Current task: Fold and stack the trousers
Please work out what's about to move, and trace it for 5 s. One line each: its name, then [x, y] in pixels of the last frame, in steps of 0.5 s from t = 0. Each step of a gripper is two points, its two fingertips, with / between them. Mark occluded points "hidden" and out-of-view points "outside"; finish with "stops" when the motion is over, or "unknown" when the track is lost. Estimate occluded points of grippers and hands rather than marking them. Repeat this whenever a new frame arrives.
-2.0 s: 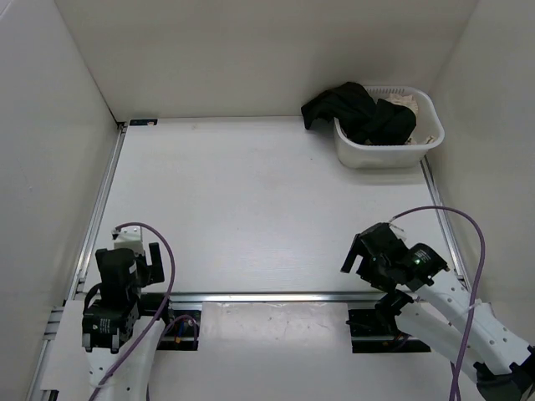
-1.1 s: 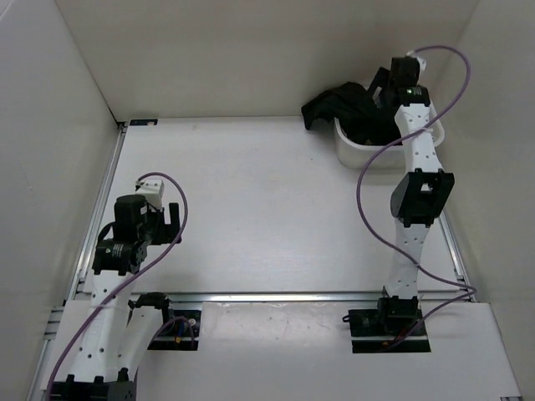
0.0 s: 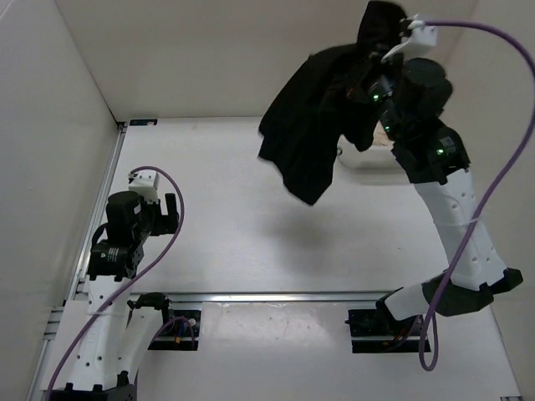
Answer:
black trousers: [326, 109] [253, 218] [244, 215] [246, 214] [266, 211] [266, 211] [264, 208] [261, 211] stops
robot's left gripper: [148, 213]/[177, 214] [169, 208]/[194, 209] [199, 248]/[219, 256] [194, 277]/[194, 277] [175, 244]/[175, 244] [182, 253]/[206, 261] [191, 267]/[191, 267] [144, 149]/[144, 149] [164, 154]/[164, 154] [108, 182]/[135, 175] [149, 205]/[170, 199]
robot's right gripper: [343, 66]/[345, 66] [271, 170]/[296, 173] [292, 194]/[316, 200] [292, 229]/[292, 229] [344, 229]/[346, 230] [324, 251]/[351, 257] [327, 256]/[327, 256] [353, 180]/[353, 180] [369, 181]/[369, 181] [374, 202]/[374, 202] [373, 223]/[373, 223]

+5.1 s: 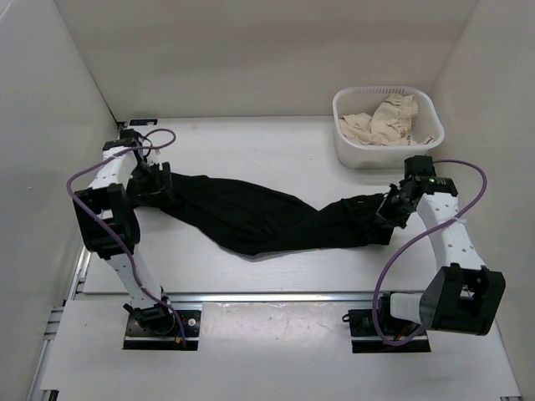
black trousers: [260, 216] [260, 216] [260, 215] [263, 201] [272, 174] [284, 198] [290, 202] [291, 197] [291, 197] [290, 201] [286, 215]
robot's left gripper: [152, 205]/[173, 199] [115, 205]/[132, 195] [120, 202]/[128, 198] [114, 190]/[114, 190] [94, 205]/[94, 205] [102, 248]/[102, 248] [92, 202]/[92, 202] [133, 187]/[154, 179] [103, 210]/[126, 197] [125, 215]/[125, 215] [95, 227]/[95, 227]
robot's right gripper: [374, 224]/[374, 224] [377, 228]/[377, 228] [378, 224]/[378, 224] [388, 166]/[388, 166] [410, 212]/[410, 212] [405, 253]/[405, 253] [418, 220]/[418, 220] [401, 209]/[401, 209] [400, 210]/[400, 210] [407, 205]/[407, 205] [432, 187]/[432, 187]

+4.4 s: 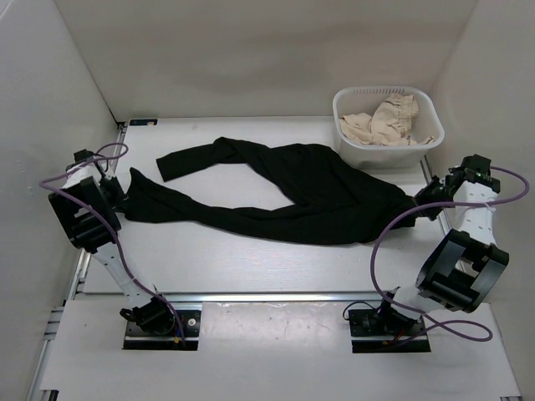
black trousers: [291, 197] [287, 212] [283, 226] [279, 238] [278, 238] [278, 238] [278, 238] [276, 241] [273, 246] stops
robot's left gripper: [128, 212]/[128, 212] [96, 226]/[96, 226] [97, 251]/[97, 251] [97, 271]/[97, 271] [79, 255]/[99, 239] [139, 154]/[161, 148] [178, 162]/[185, 162] [173, 180]/[173, 180] [161, 211]/[169, 210] [136, 182]/[150, 178] [144, 212]/[159, 208]
robot's right gripper: [401, 209]/[401, 209] [436, 176]/[436, 176] [418, 254]/[418, 254] [426, 279]/[427, 281] [420, 249]/[441, 270] [402, 204]/[422, 219] [302, 179]/[324, 178] [292, 197]/[292, 197] [307, 227]/[307, 227] [309, 223]/[309, 223] [307, 221]/[307, 221]

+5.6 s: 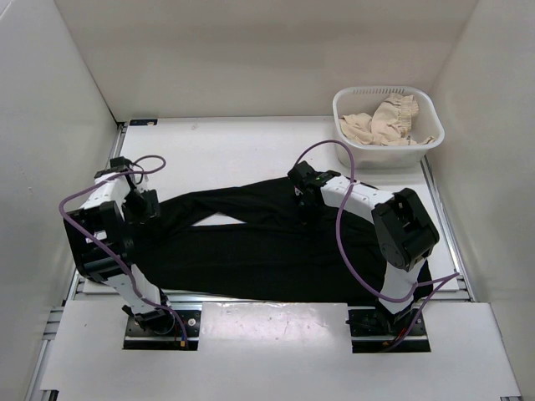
black trousers: [271, 247] [271, 247] [271, 247] [271, 246] [269, 243] [267, 238] [263, 238] [263, 254] [262, 259] [263, 249] [259, 261]
robot's left gripper: [144, 232]/[161, 227] [145, 222]/[164, 218] [138, 209]/[157, 203] [149, 217]/[151, 217] [144, 184]/[144, 184] [141, 166]/[141, 166] [122, 142]/[122, 142] [84, 213]/[84, 213] [85, 229]/[85, 229] [79, 184]/[79, 184] [87, 268]/[87, 268]
robot's right gripper: [307, 226]/[307, 225] [308, 228]/[309, 227] [309, 224]/[310, 224] [317, 213]/[320, 212] [391, 192]/[411, 206] [395, 199]/[408, 214] [408, 201]/[408, 201] [409, 239]/[409, 239] [404, 262]/[404, 262] [416, 227]/[416, 227] [401, 282]/[401, 282]

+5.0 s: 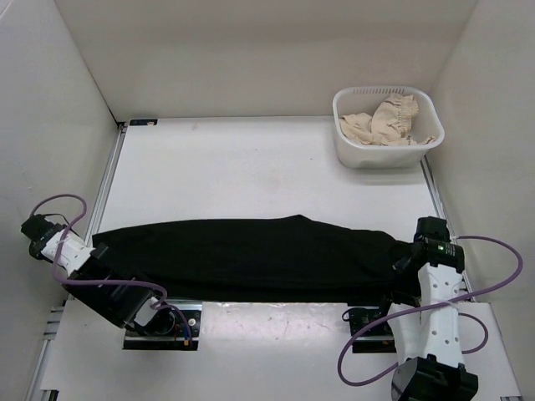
black trousers: [259, 261] [259, 261] [259, 261] [260, 257] [263, 230] [265, 221] stops
robot's left gripper: [87, 267]/[87, 267] [79, 278]/[85, 271] [73, 262]/[91, 244] [125, 257]/[141, 250] [134, 225]/[148, 223] [122, 221]/[144, 217] [92, 240]/[115, 230] [102, 240]/[112, 236] [106, 242]/[106, 242] [108, 251]/[108, 251] [100, 231]/[107, 228]
robot's right gripper: [400, 282]/[400, 282] [404, 275]/[415, 290] [404, 256]/[415, 267] [380, 259]/[384, 263] [389, 217]/[391, 218] [388, 202]/[406, 213] [384, 228]/[397, 237] [382, 231]/[386, 234] [394, 237]/[394, 237] [388, 245]/[409, 264] [409, 231]/[427, 255]

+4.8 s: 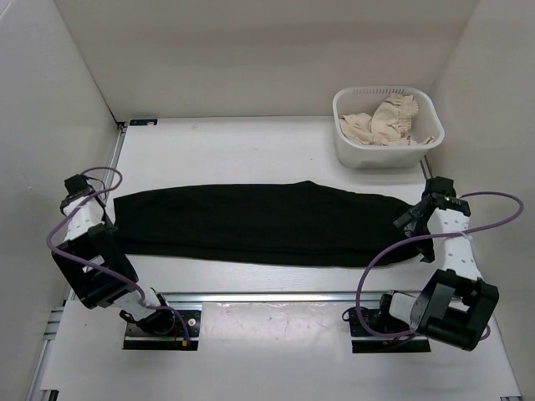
black trousers: [265, 224] [265, 224] [265, 223] [243, 221] [233, 220] [227, 220] [227, 220] [252, 225] [297, 232] [295, 242] [265, 246]
robot's left gripper: [103, 244]/[106, 243] [116, 230]/[123, 228] [134, 237]/[141, 236] [142, 235]/[147, 235] [142, 235]/[147, 235] [142, 235]/[147, 235] [143, 237]/[150, 237] [141, 232]/[149, 232] [137, 223]/[147, 223] [162, 224]/[172, 225] [193, 251]/[194, 252]
robot's right gripper: [401, 236]/[422, 259] [405, 231]/[419, 251] [418, 239]/[419, 240] [323, 189]/[325, 190] [254, 197]/[256, 197] [209, 219]/[230, 213] [301, 210]/[326, 218] [306, 236]/[310, 239] [383, 222]/[383, 222] [280, 224]/[280, 224] [249, 241]/[249, 241]

